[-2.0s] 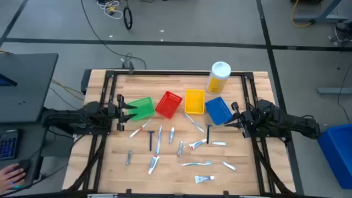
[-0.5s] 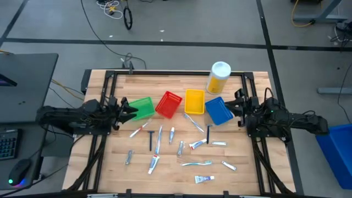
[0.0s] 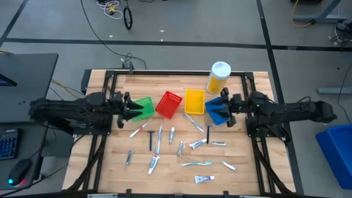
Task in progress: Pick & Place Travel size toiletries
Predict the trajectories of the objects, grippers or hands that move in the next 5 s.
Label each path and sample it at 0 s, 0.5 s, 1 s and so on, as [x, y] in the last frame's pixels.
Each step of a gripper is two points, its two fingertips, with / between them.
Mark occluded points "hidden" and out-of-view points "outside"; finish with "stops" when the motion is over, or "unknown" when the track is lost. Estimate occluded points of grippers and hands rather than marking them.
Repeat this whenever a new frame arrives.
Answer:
dark disposable razor: [151, 140] [151, 140] [151, 140] [151, 140] [148, 139] [146, 137] [151, 135] hidden [141, 112] [143, 114] [144, 114]
robot's left gripper: [145, 109]/[144, 114] [149, 124]/[151, 128] [149, 134]/[152, 137] [149, 136]/[153, 139] [148, 133]/[151, 135] [149, 133]/[150, 134] [156, 129]/[157, 130] [146, 106]/[147, 107] [145, 105]/[146, 106] [144, 108]/[145, 110] [145, 107]/[147, 110]
robot's right gripper: [208, 109]/[207, 104] [197, 115]/[197, 110] [196, 113]/[197, 109] [195, 111]/[196, 107] [196, 111]/[196, 107] [196, 111]/[196, 107] [196, 111]/[196, 108] [196, 112]/[196, 108] [197, 113]/[197, 109] [197, 113]/[197, 110] [198, 118]/[199, 113]

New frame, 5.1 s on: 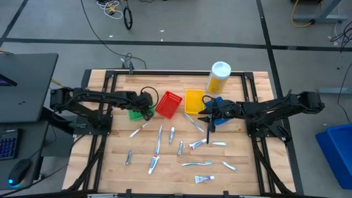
small white and blue toothpaste tube: [172, 135] [172, 135] [172, 135] [172, 135] [171, 135] [171, 135] [171, 135] [172, 135] [173, 134] [173, 111] hidden
robot's left gripper: [146, 106]/[148, 108] [155, 119]/[157, 122] [157, 134]/[159, 138] [167, 138]/[169, 142] [170, 139]/[173, 144] [166, 135]/[168, 139] [166, 134]/[168, 138] [166, 131]/[168, 138] [169, 131]/[170, 135] [167, 109]/[169, 112] [166, 103]/[168, 106]

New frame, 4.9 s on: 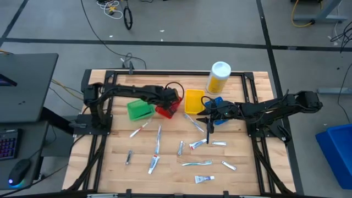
wrapped light blue toothbrush: [194, 123] [194, 123] [194, 123] [194, 123] [194, 123] [194, 123] [193, 125] [189, 129] [191, 119] [198, 106] [199, 104]
robot's left gripper: [165, 103]/[168, 105] [168, 105]/[170, 109] [168, 104]/[171, 109] [166, 105]/[168, 110] [157, 108]/[159, 114] [163, 113]/[164, 118] stops
robot's right gripper: [196, 119]/[197, 115] [197, 120]/[197, 116] [196, 121]/[197, 116] [197, 121]/[198, 116] [198, 127]/[199, 123] [196, 131]/[197, 126] [194, 128]/[196, 124] [190, 131]/[190, 131] [194, 121]/[194, 120] [205, 106]/[205, 105] [201, 106]/[202, 105]

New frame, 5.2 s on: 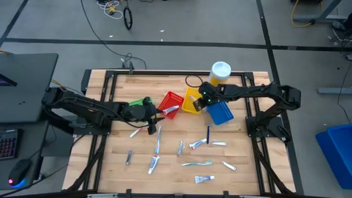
dark disposable razor: [208, 134] [208, 134] [208, 134] [208, 134] hidden hidden hidden hidden hidden hidden [186, 124]
robot's left gripper: [163, 112]/[165, 118] [163, 112]/[165, 118] [163, 112]/[165, 118] [163, 112]/[165, 118] [163, 112]/[165, 117] [163, 112]/[165, 117] [163, 112]/[165, 117] [163, 112]/[165, 117] [164, 112]/[165, 117] [175, 116]/[175, 122] [185, 121]/[185, 127]
robot's right gripper: [198, 104]/[201, 102] [193, 111]/[195, 109] [192, 132]/[191, 127] [209, 144]/[206, 140] [210, 143]/[205, 137] [210, 139]/[206, 135] [208, 138]/[207, 137] [205, 139]/[205, 138] [203, 137]/[203, 136] [191, 128]/[191, 127] [189, 125]/[189, 124]

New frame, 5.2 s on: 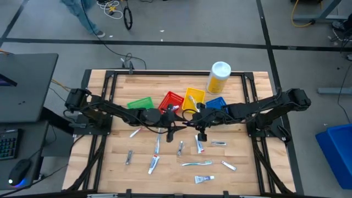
dark disposable razor: [186, 124] [185, 124] [185, 122] [185, 121] [170, 109] [158, 104] [154, 108] [149, 111] [146, 112] stops
robot's left gripper: [186, 121]/[187, 127] [186, 122]/[187, 125] [187, 120]/[187, 122] [185, 119]/[186, 120] [171, 107]/[171, 109] [146, 103]/[147, 104] [144, 106]/[145, 107] [145, 109]/[146, 110] [145, 106]/[148, 111] [150, 105]/[152, 110] [150, 105]/[153, 110]
robot's right gripper: [188, 125]/[188, 124] [186, 125]/[186, 123] [186, 124]/[186, 121] [186, 124]/[187, 120] [189, 122]/[190, 116] [192, 123]/[192, 118] [192, 127]/[192, 120] [190, 134]/[190, 127] [184, 146]/[182, 139] [182, 153]/[179, 147] [182, 151]/[180, 148]

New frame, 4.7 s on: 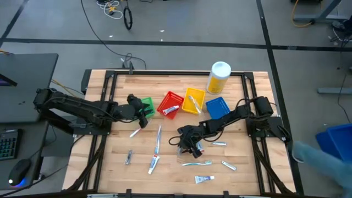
silver nail clipper: [180, 148] [180, 148] [193, 128] hidden hidden hidden hidden [223, 113] stops
robot's left gripper: [150, 105]/[153, 110] [151, 105]/[153, 109] [151, 105]/[153, 109] [151, 105]/[153, 109] [151, 105]/[153, 109] [151, 105]/[153, 109] [152, 109]/[154, 113] [157, 123]/[159, 127] [163, 126]/[164, 131] stops
robot's right gripper: [182, 153]/[179, 147] [181, 149]/[180, 148] [192, 127]/[192, 126] [220, 112]/[221, 111] [221, 114]/[223, 112] [206, 113]/[209, 108] [197, 122]/[198, 117] [196, 126]/[197, 122] [199, 142]/[197, 135] [196, 143]/[197, 138] [199, 143]/[202, 138]

